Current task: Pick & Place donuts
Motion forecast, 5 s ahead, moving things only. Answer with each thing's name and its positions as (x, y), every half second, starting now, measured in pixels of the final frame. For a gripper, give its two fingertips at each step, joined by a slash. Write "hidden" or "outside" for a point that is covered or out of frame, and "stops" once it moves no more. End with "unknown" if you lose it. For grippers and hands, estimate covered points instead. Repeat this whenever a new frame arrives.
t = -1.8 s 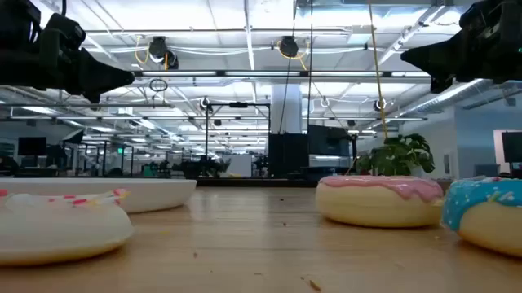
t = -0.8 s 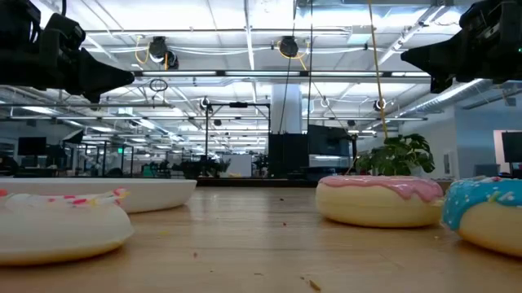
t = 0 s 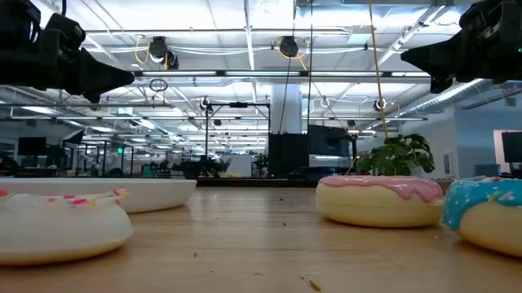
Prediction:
robot's left gripper: (135, 78)/(135, 77) (135, 78)/(135, 77) (135, 78)/(135, 77) (135, 78)/(135, 77) (135, 78)/(135, 77) (135, 78)/(135, 77) (135, 78)/(135, 77) (135, 78)/(135, 77) (135, 78)/(135, 77) (135, 65)/(135, 63) (134, 54)/(133, 51)

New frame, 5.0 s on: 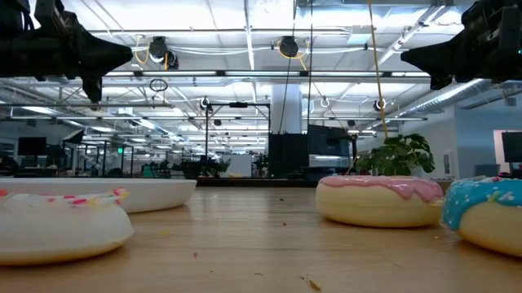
robot's left gripper: (134, 54)/(133, 51) (135, 72)/(134, 69) (118, 45)/(115, 41) (118, 20)/(116, 15) outside outside outside outside outside outside outside

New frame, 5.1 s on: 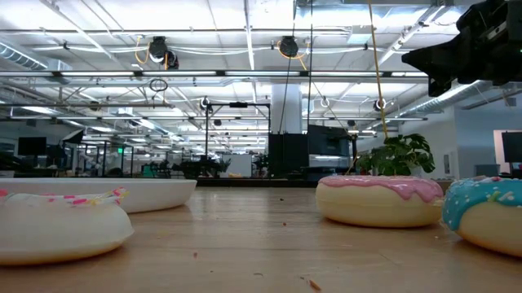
small donut with dark topping: hidden hidden hidden hidden hidden hidden hidden (32, 20) (93, 51) (119, 68) (121, 84)
robot's left gripper: outside outside outside outside outside outside outside (21, 35)/outside (117, 74)/(107, 57) (129, 86)/(127, 74) (128, 89)/(123, 79)

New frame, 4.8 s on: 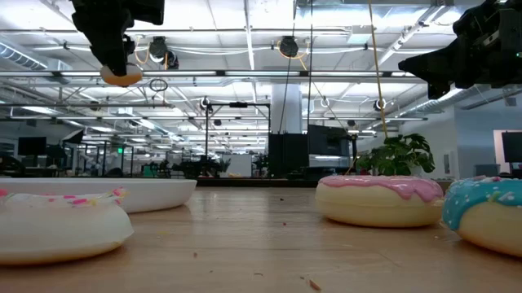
small donut with dark topping: (122, 74) (121, 103) (120, 131) (120, 151) (119, 172) (119, 185) stops
robot's left gripper: (129, 89)/(125, 79) (137, 101)/(133, 98) (127, 143)/(109, 144) (124, 166)/(106, 168) (125, 192)/(107, 200) (129, 191)/(110, 201) (142, 176)/(114, 186) (156, 117)/(137, 110) (134, 81)/(126, 77) (138, 79)/(136, 78) (104, 60)/(102, 60)

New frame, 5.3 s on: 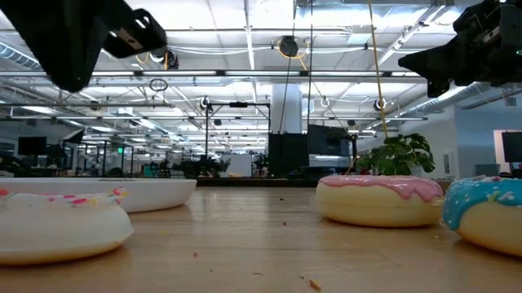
white donut with colorful sprinkles: (54, 229) (54, 229) (54, 229) (54, 229) (54, 229) (54, 229) (60, 226) (63, 225) (72, 224) hidden hidden
robot's left gripper: (72, 84)/(70, 83) (150, 81)/(149, 81) (191, 71)/(149, 41) (168, 127)/(35, 83) (156, 174)/outside (149, 239)/outside (115, 250)/outside (92, 253)/outside (91, 253)/outside (107, 190)/(24, 191) outside

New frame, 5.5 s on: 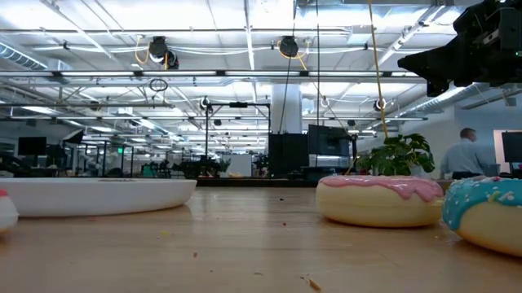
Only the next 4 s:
white donut with colorful sprinkles: hidden hidden (96, 0) (78, 81) (57, 166) (49, 186) (52, 187) (54, 190) (55, 190)
robot's left gripper: outside outside (108, 14)/outside (102, 102)/(77, 96) (72, 175)/(43, 178) (64, 196)/(32, 201) (78, 188)/(29, 194) (97, 126)/(48, 111) outside

